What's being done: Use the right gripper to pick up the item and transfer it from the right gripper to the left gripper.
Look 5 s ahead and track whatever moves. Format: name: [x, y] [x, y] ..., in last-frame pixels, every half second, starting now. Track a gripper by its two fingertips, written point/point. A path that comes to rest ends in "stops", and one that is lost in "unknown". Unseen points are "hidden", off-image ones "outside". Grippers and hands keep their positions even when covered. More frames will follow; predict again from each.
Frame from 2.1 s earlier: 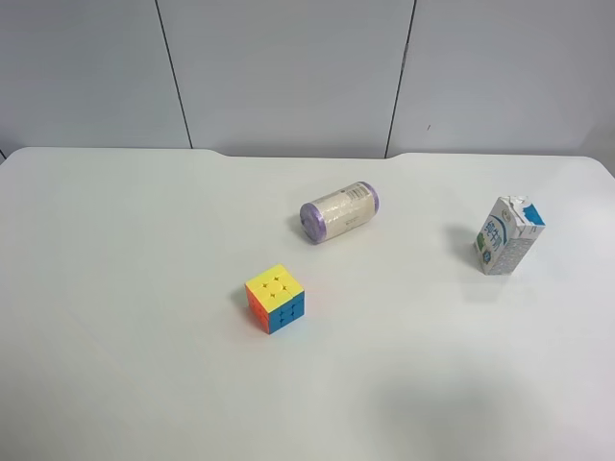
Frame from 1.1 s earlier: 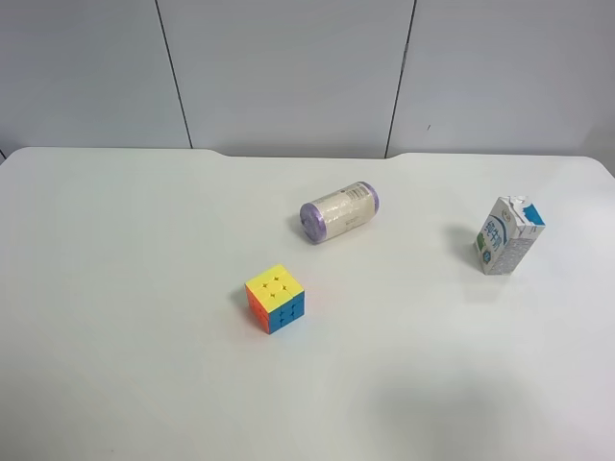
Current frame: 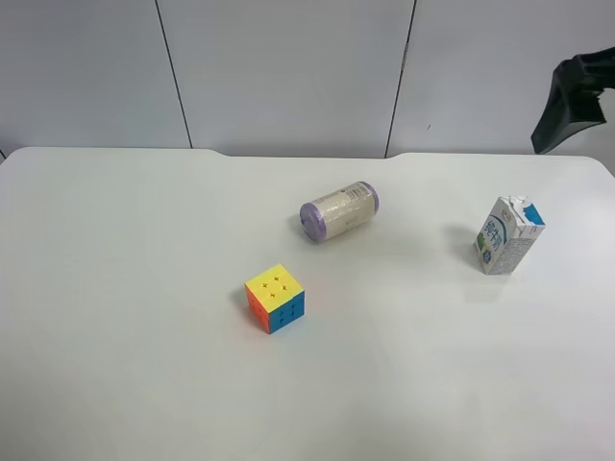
white and blue milk carton: [509, 235] [509, 235] [509, 235] [509, 235] [512, 236] [520, 217] [532, 172] [480, 156] [402, 176] [332, 204] [285, 217]
right gripper: [537, 153]/[613, 152] [517, 184]/[608, 184] [506, 217]/[585, 220] [493, 234]/[555, 237] [499, 237]/[545, 234] [510, 217]/[551, 205] [521, 173]/[566, 159] [472, 159]/[511, 142] [397, 184]/[428, 158] [333, 217]/[356, 179] [288, 235]/[307, 184]

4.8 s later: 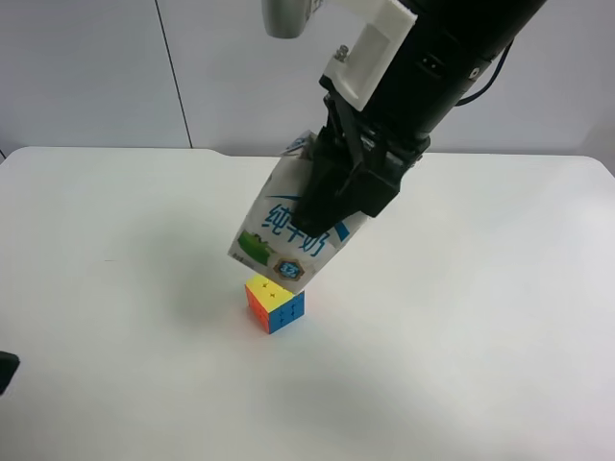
white and blue milk carton: [300, 214] [269, 220] [238, 207] [221, 194] [223, 186] [225, 186] [226, 191] [229, 194] [232, 188] stops
left gripper: [0, 459]/[18, 361] [118, 322]/[92, 235] [167, 300]/[138, 204] [211, 290]/[176, 181] [241, 277]/[197, 171] [245, 257]/[204, 172] [238, 254]/[204, 175] [238, 256]/[205, 177] [239, 251]/[205, 171] stops
right gripper: [302, 230]/[322, 185] [273, 239]/[291, 183] [243, 226]/[263, 167] [222, 215]/[245, 154] [216, 207]/[243, 146] [206, 210]/[232, 135] [184, 221]/[209, 115] [229, 260]/[236, 111] [395, 196]/[400, 71] [566, 341]/[583, 204] outside

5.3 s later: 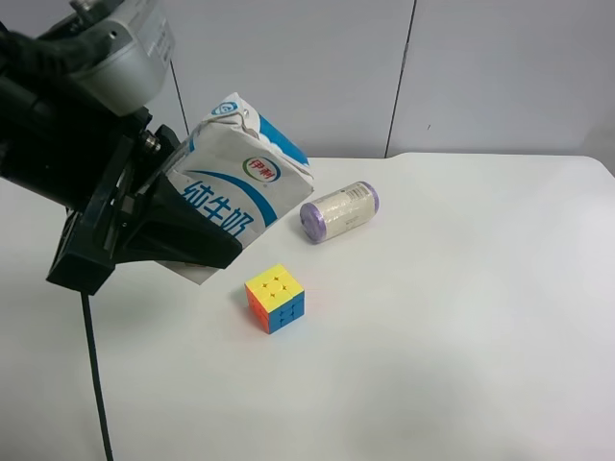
white and blue milk carton: [233, 187] [235, 179] [237, 171] [204, 140] [125, 176] [106, 208] [119, 229] [129, 248] stops
left gripper: [239, 251]/[205, 171] [243, 241]/[205, 164] [246, 231]/[206, 157] [221, 186]/[178, 132] [146, 207]/[114, 170] [129, 232]/[103, 202] [140, 252]/[115, 223] [155, 259]/[99, 229] [113, 247]/[37, 233] outside outside

